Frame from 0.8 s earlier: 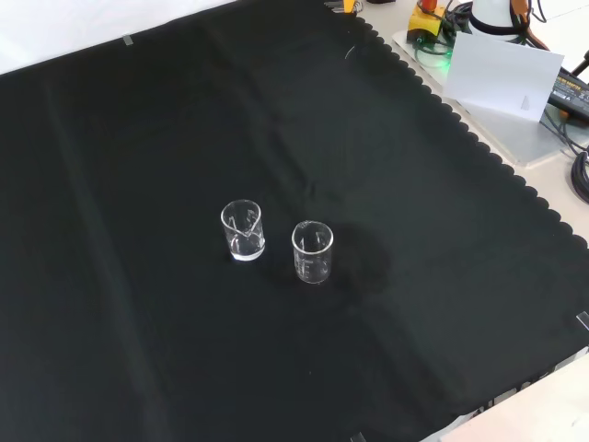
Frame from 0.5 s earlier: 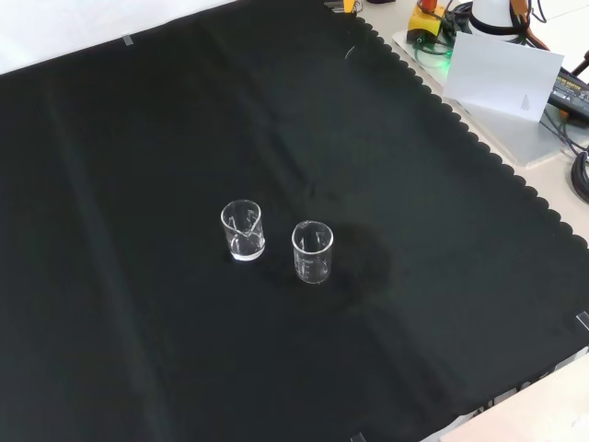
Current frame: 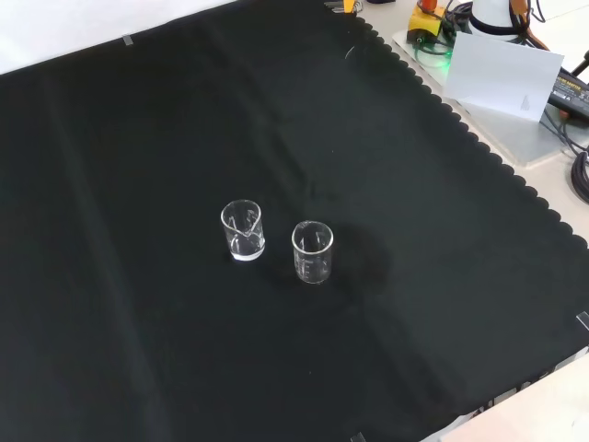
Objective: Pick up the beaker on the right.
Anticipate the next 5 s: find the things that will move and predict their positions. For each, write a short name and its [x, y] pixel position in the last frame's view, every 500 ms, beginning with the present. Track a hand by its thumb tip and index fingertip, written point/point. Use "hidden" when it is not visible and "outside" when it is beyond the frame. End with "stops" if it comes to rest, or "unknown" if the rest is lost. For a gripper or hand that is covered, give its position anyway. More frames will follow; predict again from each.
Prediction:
white robot hand: outside outside outside outside outside outside [242, 89]/[176, 79] [245, 121]/[180, 119] [253, 143]/[188, 149] [259, 161]/[194, 173] [264, 177]/[198, 194]

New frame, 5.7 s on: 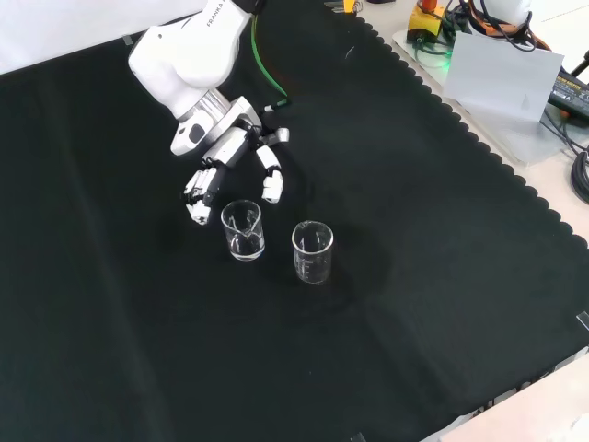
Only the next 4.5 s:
clear glass beaker with liquid: [244, 230] [244, 230] [245, 231] [246, 232] [247, 234] [247, 234] [251, 233] [251, 222] [248, 208] [244, 194]
white robot hand: [270, 200]/[204, 222] [273, 206]/[210, 229] [274, 214]/[213, 236] [274, 222]/[214, 243] [274, 230]/[216, 250] [272, 233]/[217, 251] [275, 232]/[228, 249] [275, 222]/[231, 235] [273, 210]/[227, 218] [271, 197]/[223, 202]

